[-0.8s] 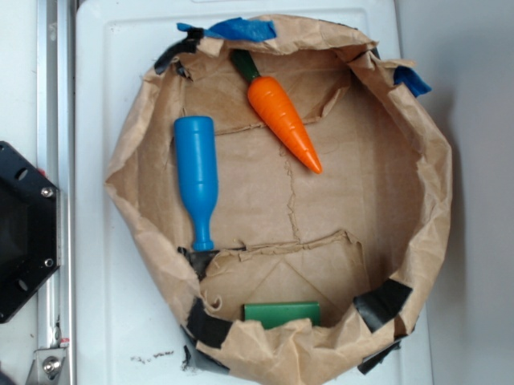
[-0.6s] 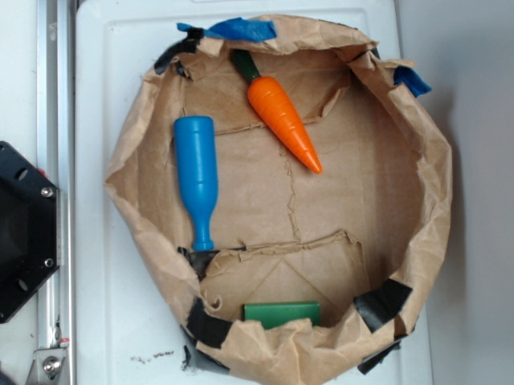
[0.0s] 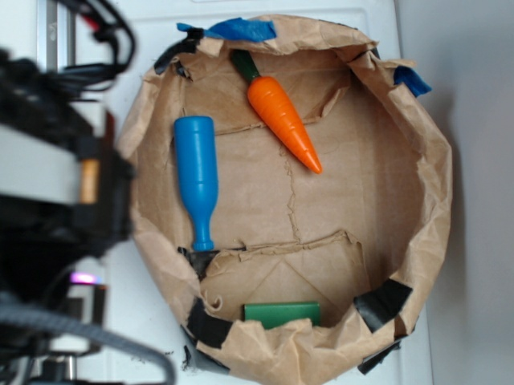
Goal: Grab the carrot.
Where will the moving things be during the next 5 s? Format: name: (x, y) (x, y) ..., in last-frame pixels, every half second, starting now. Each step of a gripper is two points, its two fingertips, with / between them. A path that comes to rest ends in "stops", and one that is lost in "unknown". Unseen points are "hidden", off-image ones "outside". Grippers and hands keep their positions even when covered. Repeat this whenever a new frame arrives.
orange toy carrot: (279, 113) (279, 113) (279, 113) hidden hidden hidden hidden hidden hidden (275, 119) (267, 122)
robot's right gripper: (107, 162)/(98, 288) (227, 135)/(181, 232) (290, 100)/(247, 181) (330, 85)/(290, 162) (314, 99)/(277, 171) (303, 124)/(266, 190) (303, 125)/(266, 190) (303, 122)/(267, 183) (317, 109)/(282, 168) (316, 115)/(290, 161) (311, 123)/(293, 157)

